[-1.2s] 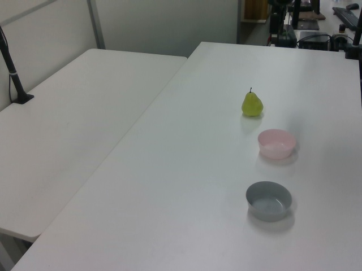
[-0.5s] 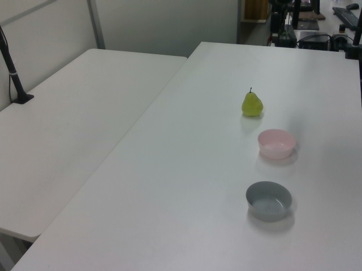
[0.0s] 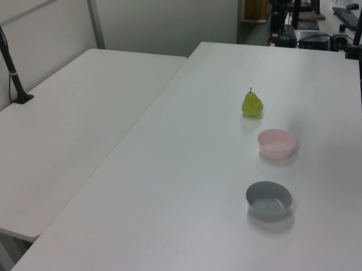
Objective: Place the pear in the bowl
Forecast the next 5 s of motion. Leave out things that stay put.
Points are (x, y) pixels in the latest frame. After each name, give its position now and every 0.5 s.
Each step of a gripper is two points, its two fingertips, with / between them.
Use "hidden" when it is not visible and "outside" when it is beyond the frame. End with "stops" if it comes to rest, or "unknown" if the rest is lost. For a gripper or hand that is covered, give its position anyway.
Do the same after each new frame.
green pear: (252, 105) (252, 105) (252, 105) (252, 105) (252, 105) (252, 105) (249, 83) (253, 71) (260, 73) (270, 97) (274, 119)
gripper: (281, 31)/(276, 43) (275, 34)/(269, 46) (265, 60)/(262, 73) (255, 89)/(254, 103) (255, 99)/(254, 113) (256, 103)/(255, 114) (252, 86)/(251, 96) (258, 63)/(257, 73) (265, 71)/(267, 82) (271, 90)/(274, 102) (275, 121)/(280, 134)

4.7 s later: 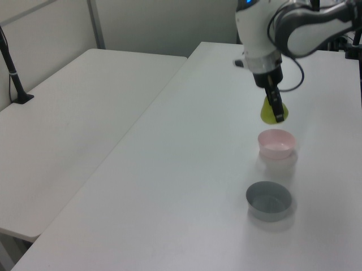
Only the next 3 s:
green pear: (274, 110) (274, 125) (271, 135) (265, 136) stops
pink bowl: (277, 144) (277, 144) (274, 144) (269, 143) stops
gripper: (276, 106)/(280, 119) (276, 126)/(280, 140) (277, 131)/(282, 145) (276, 128)/(282, 147) (271, 114)/(277, 132) (271, 68)/(271, 82) (278, 44)/(274, 55)

